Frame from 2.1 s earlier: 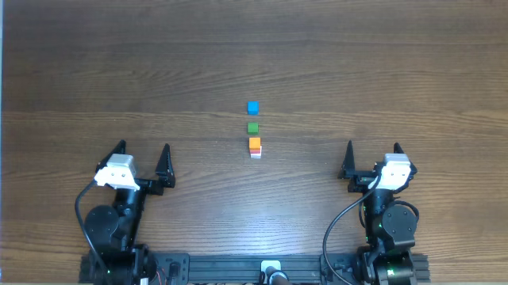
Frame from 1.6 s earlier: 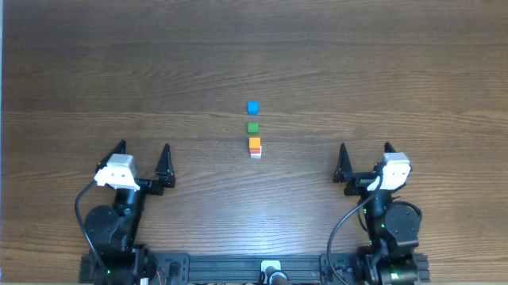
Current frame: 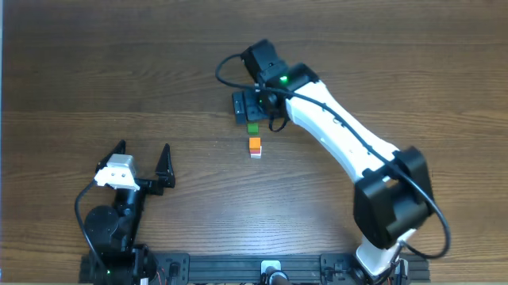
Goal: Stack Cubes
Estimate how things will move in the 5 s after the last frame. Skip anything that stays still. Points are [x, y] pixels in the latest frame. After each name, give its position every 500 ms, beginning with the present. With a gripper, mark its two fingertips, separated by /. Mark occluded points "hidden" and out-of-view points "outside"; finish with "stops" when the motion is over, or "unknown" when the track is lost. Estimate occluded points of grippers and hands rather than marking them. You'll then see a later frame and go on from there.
right gripper: [242, 122]/[288, 116] [240, 132]/[285, 127] [236, 136]/[279, 128] [233, 132]/[277, 126] [231, 129]/[275, 124] [237, 131]/[277, 128] [245, 131]/[268, 129] [245, 130]/[264, 129] [246, 130]/[261, 129] [247, 130]/[259, 129] [249, 125]/[260, 124]

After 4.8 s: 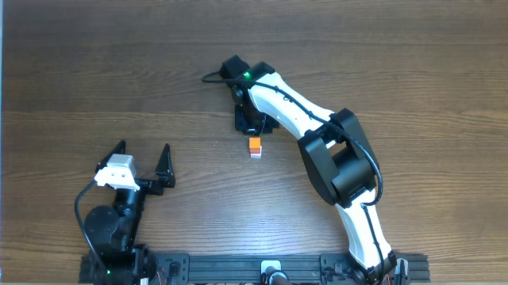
green cube: [252, 128] [256, 116] [264, 123] hidden hidden hidden [255, 140] stops
right gripper: [248, 131]/[260, 130] [250, 117]/[262, 116] [257, 123]/[270, 121] [250, 129]/[262, 127] [249, 137]/[261, 135] [249, 140]/[261, 137] stops

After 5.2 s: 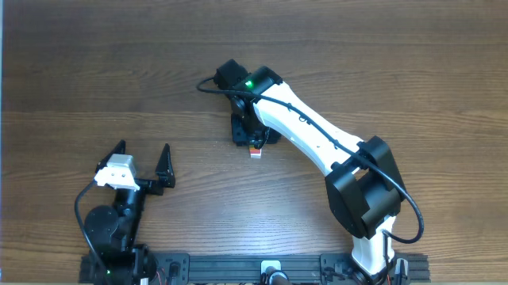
right gripper: [245, 142]/[266, 139] [238, 131]/[268, 126] [231, 119]/[269, 113] [226, 109]/[271, 102] [230, 109]/[274, 103] [232, 110]/[273, 106] [235, 110]/[270, 107] [239, 111]/[267, 108] [242, 110]/[264, 108] [245, 110]/[261, 108] [248, 106]/[260, 104]

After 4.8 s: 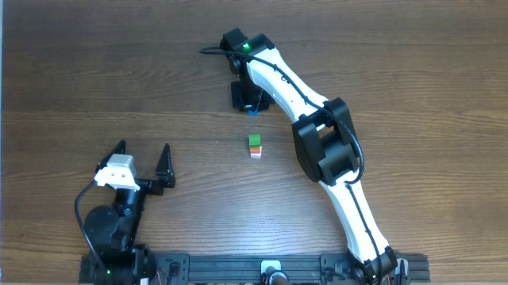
blue cube: [253, 108] hidden hidden hidden hidden hidden hidden [254, 137] stops
right gripper: [247, 109]/[259, 108] [249, 101]/[262, 99] [252, 99]/[265, 97] [255, 118]/[268, 115] [252, 132]/[264, 129] [250, 137]/[263, 135] stops

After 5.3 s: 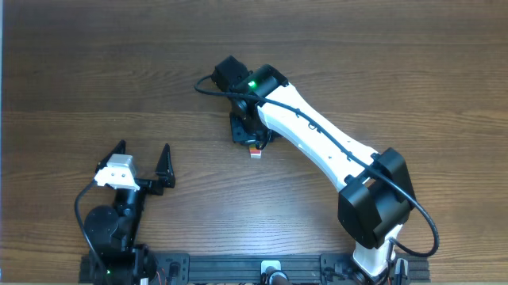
right gripper: [248, 138]/[261, 135] [248, 138]/[261, 135] [245, 140]/[264, 136] [232, 145]/[277, 139] [237, 134]/[283, 127] [299, 143]/[364, 142] [334, 154]/[410, 153] [329, 169]/[403, 160] [339, 172]/[405, 160] [364, 159]/[412, 153] [351, 157]/[397, 156]

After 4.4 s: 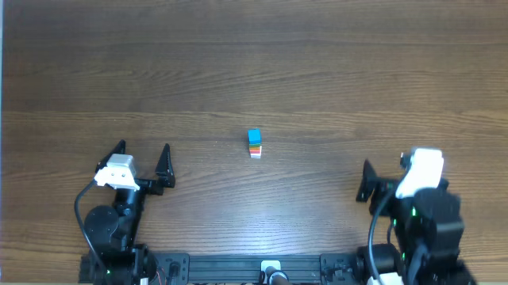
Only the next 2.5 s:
right gripper: [367, 159]/[415, 153] [354, 157]/[400, 155] [344, 153]/[389, 154] [346, 143]/[391, 142] stops

